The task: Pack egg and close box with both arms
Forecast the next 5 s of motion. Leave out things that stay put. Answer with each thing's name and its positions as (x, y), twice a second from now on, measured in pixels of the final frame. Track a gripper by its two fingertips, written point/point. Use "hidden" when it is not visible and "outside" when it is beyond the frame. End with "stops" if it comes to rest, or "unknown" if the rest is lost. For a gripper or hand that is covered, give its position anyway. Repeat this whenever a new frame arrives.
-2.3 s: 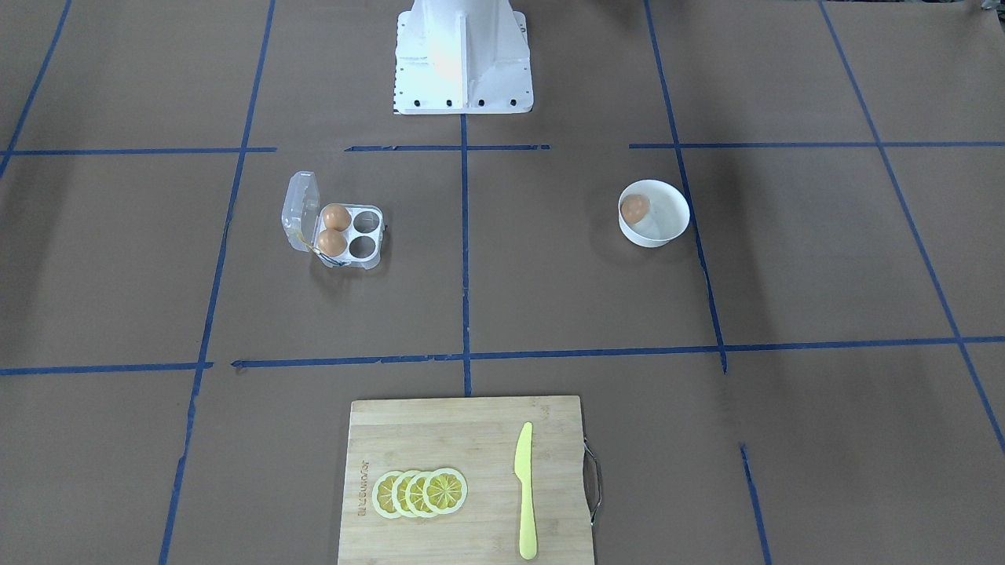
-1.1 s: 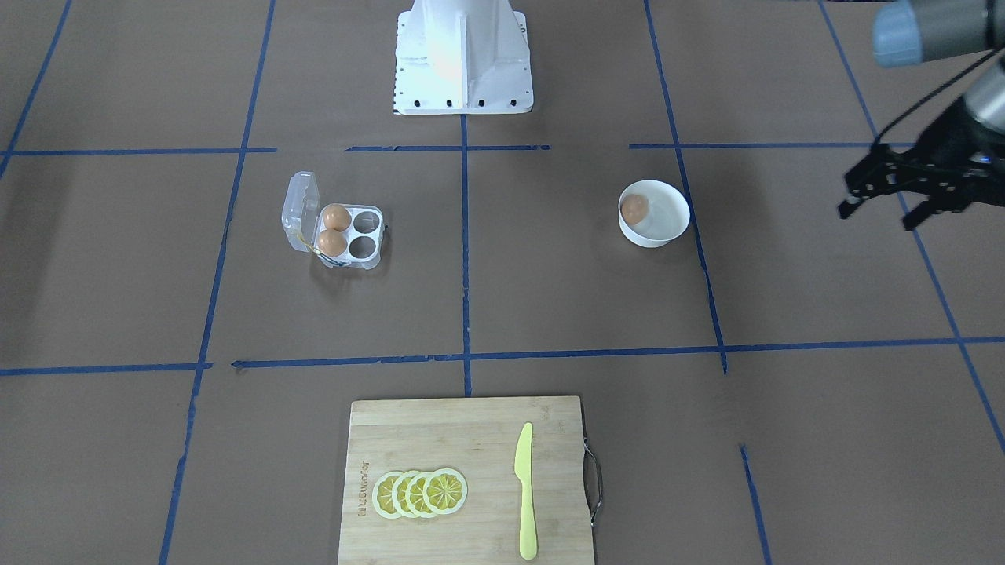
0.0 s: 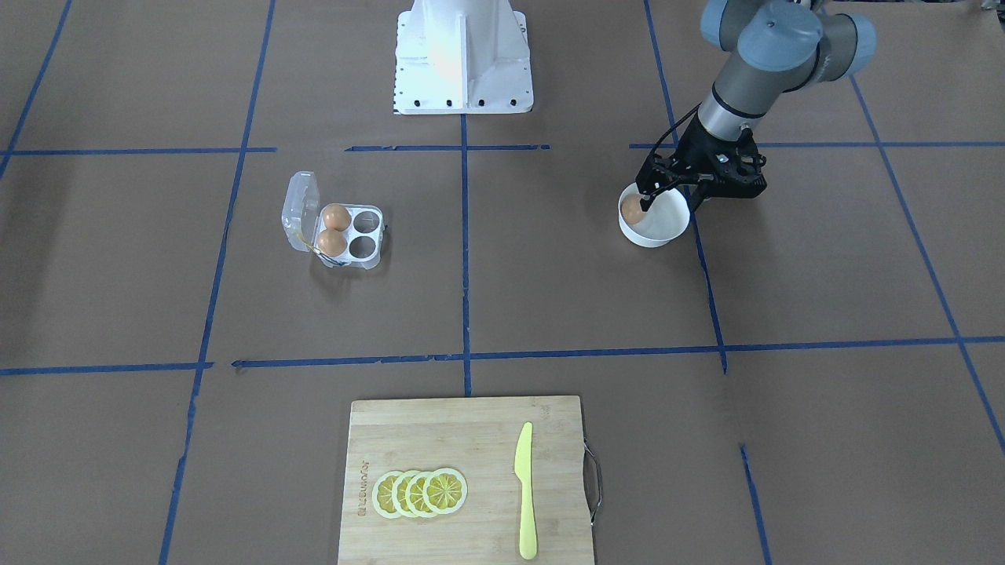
brown egg: (634, 209) (634, 209) (634, 209) (636, 209) (641, 209) (646, 209) (639, 206) (612, 204) (480, 219) (421, 228) (384, 235)
robot's left gripper: (689, 210)/(645, 208) (674, 212)/(634, 210) (668, 209)/(628, 207) (663, 207)/(625, 206) (661, 209)/(626, 208) (657, 211)/(630, 210) (655, 205)/(629, 204) (616, 213)/(589, 209) (483, 226)/(456, 217) (407, 229)/(380, 218) (379, 235)/(352, 224)

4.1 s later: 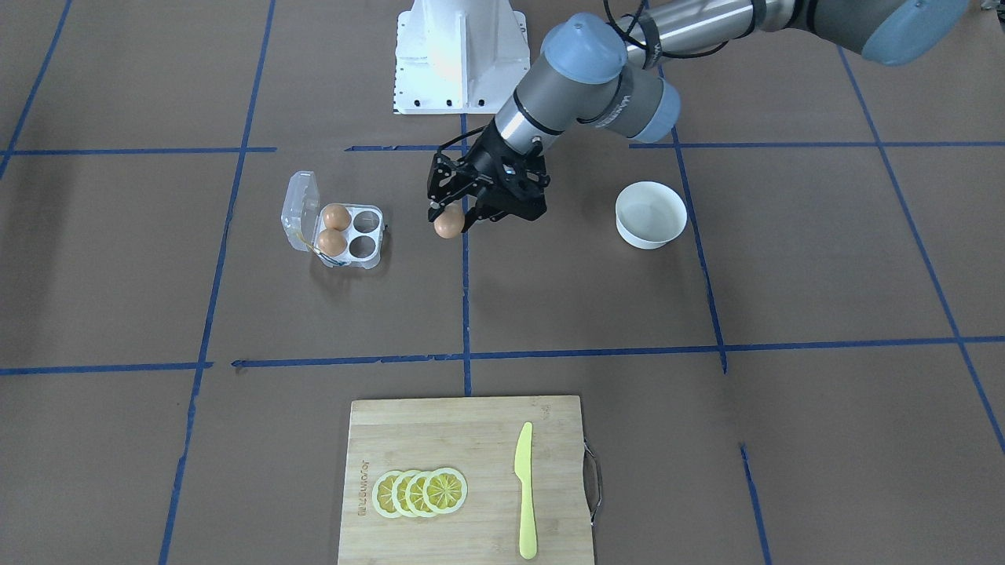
brown egg: (449, 223) (412, 230) (375, 237) (358, 241) stops
robot's left gripper: (461, 228)/(433, 218) (396, 231)/(368, 219) (379, 237)/(351, 226) (389, 235)/(338, 217) (421, 237)/(368, 223) (508, 222)/(451, 212) (619, 235)/(555, 230) (711, 261)/(644, 255) (815, 282)/(745, 272) (910, 278)/(839, 267) (1001, 259)/(927, 248)
robot's right gripper: outside outside outside outside outside (49, 243)/(5, 243) (161, 215)/(161, 215) (270, 191)/(270, 191) (383, 204)/(383, 204) (441, 217)/(419, 220) (315, 250)/(248, 251)

